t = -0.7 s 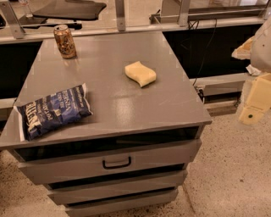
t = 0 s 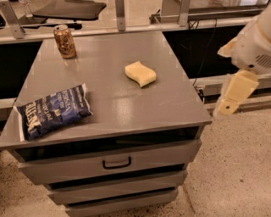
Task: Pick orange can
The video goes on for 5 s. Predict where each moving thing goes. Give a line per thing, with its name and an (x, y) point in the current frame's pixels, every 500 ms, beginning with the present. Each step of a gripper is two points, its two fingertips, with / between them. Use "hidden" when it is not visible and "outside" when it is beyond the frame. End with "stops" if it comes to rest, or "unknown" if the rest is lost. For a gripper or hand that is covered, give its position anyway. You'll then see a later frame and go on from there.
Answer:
robot gripper: (218, 116)/(219, 53) (192, 100)/(197, 48) (167, 85)/(176, 43) (146, 74)/(158, 39) (128, 67)/(142, 35) (104, 57)/(117, 32) (81, 52)/(95, 30) (59, 48)/(75, 27) (49, 50)/(66, 29) (47, 51)/(61, 33) (50, 48)/(59, 37)

